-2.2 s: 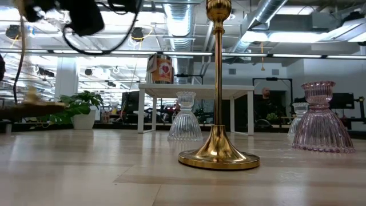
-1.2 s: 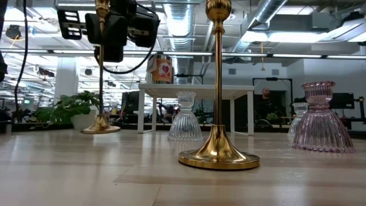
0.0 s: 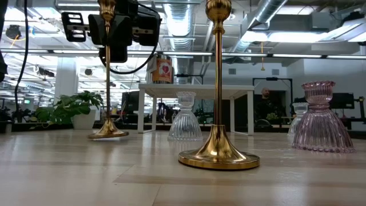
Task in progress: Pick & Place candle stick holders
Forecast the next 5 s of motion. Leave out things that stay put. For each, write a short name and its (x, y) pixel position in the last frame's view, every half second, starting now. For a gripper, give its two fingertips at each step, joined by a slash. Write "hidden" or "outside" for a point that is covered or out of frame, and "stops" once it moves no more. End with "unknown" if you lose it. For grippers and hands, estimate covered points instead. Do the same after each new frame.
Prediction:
tall gold candlestick holder: (108, 67) (112, 72) (114, 73) (114, 73) (114, 73) (114, 73) (114, 73) (113, 73) (112, 73) (112, 73) (130, 43)
robot's left gripper: (103, 40)/(108, 40) (104, 42)/(116, 41) (108, 29)/(130, 26) (108, 21)/(132, 16) outside outside outside outside (107, 6)/(108, 6) (107, 24)/(107, 23) (107, 25)/(107, 25)
robot's right gripper: outside outside outside outside outside (140, 7)/(148, 28) (117, 15)/(128, 37) (112, 41)/(125, 57) (106, 44)/(117, 58) (110, 50)/(112, 52) (125, 3)/(125, 3)

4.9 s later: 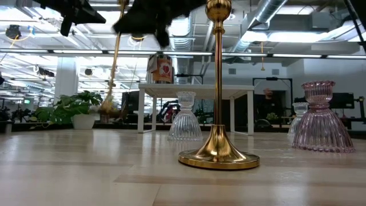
tall gold candlestick holder: (116, 53) (188, 7) (208, 42) hidden hidden (222, 57) (225, 59) stops
robot's left gripper: (107, 24)/(108, 24) (107, 27)/(107, 27) (107, 44)/(107, 44) (107, 42)/(108, 42) (107, 41)/(108, 41) (108, 40)/(108, 40) (108, 40)/(108, 39) (108, 39)/(108, 39) (109, 38)/(109, 38) stops
robot's right gripper: (116, 26)/(116, 26) outside (205, 29)/(205, 29) (213, 49)/(213, 49) (216, 54)/(216, 54) (223, 48)/(223, 48) (222, 53)/(222, 53) (223, 54)/(224, 54) (223, 54)/(225, 55) (241, 38)/(247, 41) (255, 0)/(254, 13)

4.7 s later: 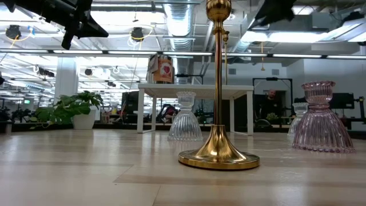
gold candlestick holder: (218, 82) (218, 82) (218, 82) (218, 82) (218, 82) (216, 80) (226, 77) (222, 41) (221, 14) (237, 32) (234, 52)
robot's right gripper: (254, 20)/(259, 25) outside/(253, 11) (244, 14)/(231, 42) (235, 25)/(218, 61) (214, 25)/(202, 61) (215, 39)/(206, 61) (201, 38)/(199, 43) (193, 4)/(193, 4) outside (237, 27)/(237, 27) (232, 49)/(232, 49)

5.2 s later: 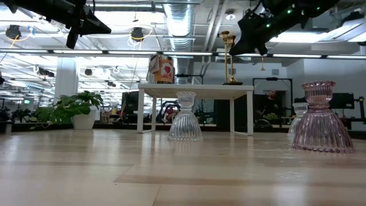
robot's right gripper: (229, 53)/(229, 54) (227, 58)/(227, 58) (227, 59)/(228, 60) (227, 61)/(230, 63) (232, 53)/(238, 58) (285, 61)/(290, 64) (295, 77)/(296, 80) (304, 76)/(305, 80) (318, 74)/(313, 78) (297, 89)/(296, 90) (295, 103)/(296, 103)

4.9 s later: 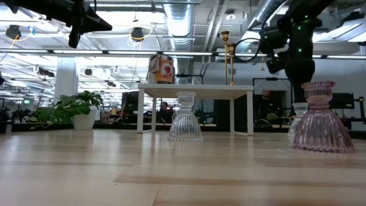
clear ribbed glass candle holder: (301, 120) (301, 120) (300, 120) (299, 120) (299, 119) (293, 106) (273, 74) (228, 57) (204, 60) (196, 69) (193, 71)
robot's right gripper: (297, 103)/(298, 102) (302, 109)/(303, 109) (301, 109)/(300, 109) (301, 109)/(300, 109) (302, 108)/(301, 108) (294, 96)/(293, 97) (276, 55)/(276, 60) (230, 41)/(230, 46) (201, 41)/(203, 44) (195, 54)/(197, 56) (193, 58)/(195, 60)

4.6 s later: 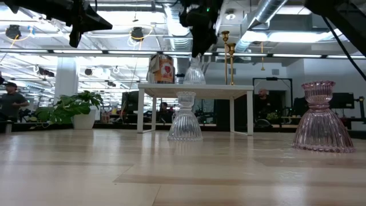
clear ribbed glass candle holder: (194, 71) (192, 71) (190, 70) (190, 71) (189, 73) (189, 74) (189, 74) (189, 75) (188, 76) stops
robot's right gripper: (194, 57)/(196, 59) (193, 59)/(195, 61) (189, 57)/(192, 59) (187, 64)/(190, 65) (186, 63)/(190, 65) (191, 38)/(195, 41) (187, 51)/(187, 51) (187, 66)/(187, 66) (184, 66)/(184, 66) (185, 66)/(185, 66) (191, 35)/(191, 35)

